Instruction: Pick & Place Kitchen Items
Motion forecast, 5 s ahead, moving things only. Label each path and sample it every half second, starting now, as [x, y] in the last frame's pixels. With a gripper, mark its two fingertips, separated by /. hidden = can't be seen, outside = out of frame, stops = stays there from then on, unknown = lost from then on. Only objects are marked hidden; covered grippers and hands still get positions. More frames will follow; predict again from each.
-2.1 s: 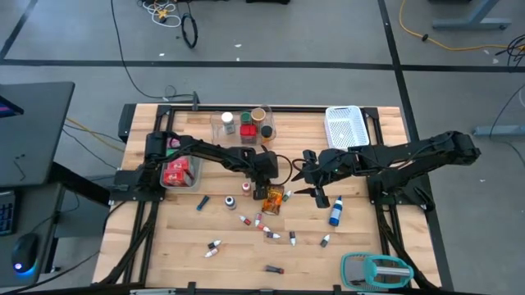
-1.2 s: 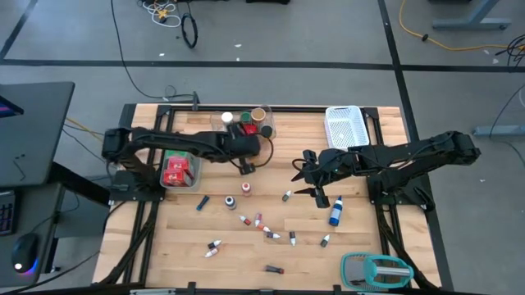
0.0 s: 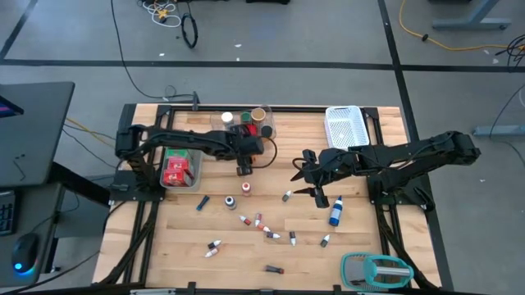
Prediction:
amber honey bottle: [249, 152] hidden hidden hidden hidden [234, 134] stops
robot's left gripper: [248, 144]/[250, 155] [243, 147]/[244, 147] [235, 132]/[235, 133] [230, 133]/[230, 134] [227, 126]/[230, 130] [231, 120]/[235, 125] [229, 135]/[233, 140] [230, 140]/[234, 146] stops
robot's right gripper: [294, 193]/[291, 181] [294, 193]/[291, 181] [294, 193]/[291, 181] [293, 192]/[290, 180] [293, 192]/[290, 180] [289, 193]/[287, 181] [276, 184]/[276, 172] [249, 192]/[250, 179] [243, 189]/[245, 175] [244, 185]/[245, 178] [253, 168]/[254, 166]

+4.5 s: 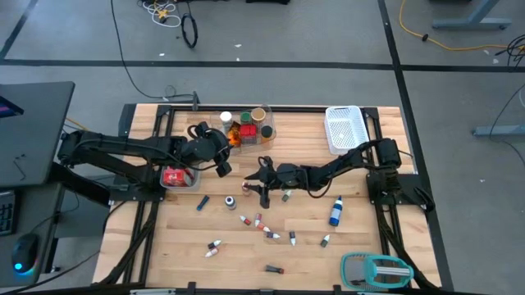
red food coloring bottle: [246, 189] hidden hidden hidden hidden [327, 125] [316, 135] [308, 144] [313, 141] stops
white perforated basket: [346, 129] [346, 129] [346, 129] [346, 129] [344, 129] [340, 129] [326, 137] [313, 149] stops
robot's right gripper: [244, 185]/[245, 178] [253, 168]/[254, 166] [317, 129]/[319, 128] [347, 115]/[350, 114] [343, 113]/[345, 113] [331, 114]/[333, 114] [316, 128]/[318, 127] [301, 150]/[302, 148] [313, 134]/[315, 132] [314, 132]/[320, 129] [295, 145]/[299, 135]

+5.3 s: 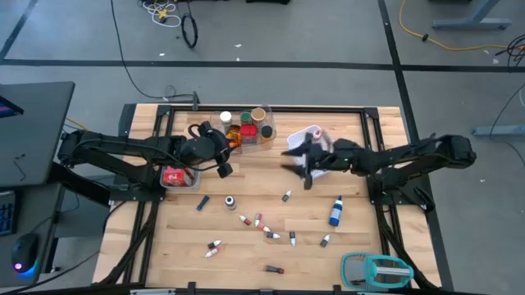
blue food coloring bottle: [336, 212] [336, 212] [336, 212] [337, 213] [340, 214] [339, 209] [320, 175] [311, 147] [307, 144] [301, 145] [299, 145]
robot's right gripper: [281, 165]/[281, 153] [309, 188]/[315, 182] [334, 209]/[345, 207] [335, 205]/[345, 206] [334, 206]/[344, 206] [331, 204]/[337, 203] [292, 187]/[295, 183] [307, 133]/[314, 130] [307, 133]/[312, 131] [300, 132]/[306, 130] [292, 132]/[298, 128]

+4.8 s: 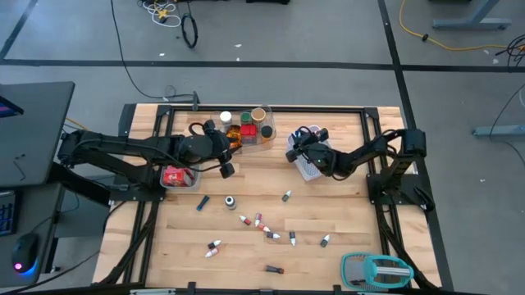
black food coloring bottle with white top: [231, 202] [231, 202] [231, 202] [231, 202] [231, 202] [231, 202] [235, 199] [244, 191] [254, 181] [257, 175] [263, 165]
robot's left gripper: [239, 140]/[242, 146] [239, 140]/[242, 146] [239, 168]/[240, 175] [237, 195]/[235, 201] [233, 195]/[232, 201] [234, 195]/[233, 201] [234, 195]/[233, 200] [240, 185]/[240, 188] [251, 174]/[251, 177] [252, 171]/[252, 174] [252, 168]/[252, 174]
robot's right gripper: [292, 134]/[297, 130] [292, 130]/[301, 125] [275, 147]/[281, 138] [273, 154]/[278, 145] [273, 154]/[278, 145] [273, 154]/[278, 145] [273, 154]/[278, 145] [268, 159]/[271, 150] [250, 182]/[249, 170] [251, 179]/[252, 164] [250, 175]/[251, 167]

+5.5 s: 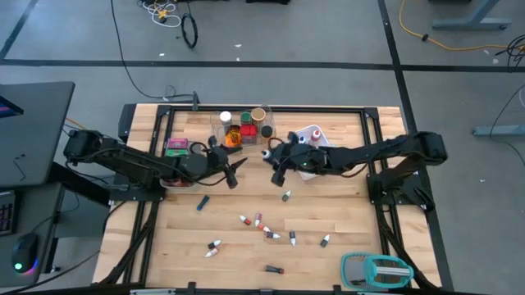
black food coloring bottle with white top: [268, 156] [289, 149] [311, 143] [318, 145] [318, 147] [317, 148] [317, 148] [317, 147] hidden hidden hidden
robot's left gripper: [243, 149]/[248, 159] [240, 153]/[245, 163] [240, 153]/[245, 163] [241, 153]/[244, 163] [241, 153]/[244, 163] [241, 153]/[244, 163] [241, 153]/[244, 163] [242, 155]/[245, 166] [245, 161]/[247, 173] [246, 158]/[248, 169] [247, 157]/[249, 168]
robot's right gripper: [263, 158]/[266, 151] [293, 145]/[299, 140] [306, 139]/[313, 136] [313, 144]/[320, 141] [312, 145]/[319, 142] [312, 145]/[319, 142] [312, 144]/[322, 139] [308, 142]/[318, 136] [290, 152]/[296, 142] [313, 162]/[320, 154] [319, 171]/[325, 163]

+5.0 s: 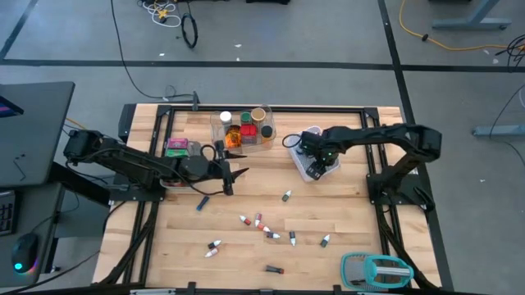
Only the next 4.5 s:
robot's right gripper: [319, 171]/[325, 163] [321, 168]/[324, 164] [311, 157]/[313, 155] [308, 162]/[314, 152] [310, 163]/[316, 155] [310, 160]/[314, 154] [314, 153]/[317, 146] [335, 154]/[334, 145] [325, 142]/[318, 136] [309, 135]/[301, 133]

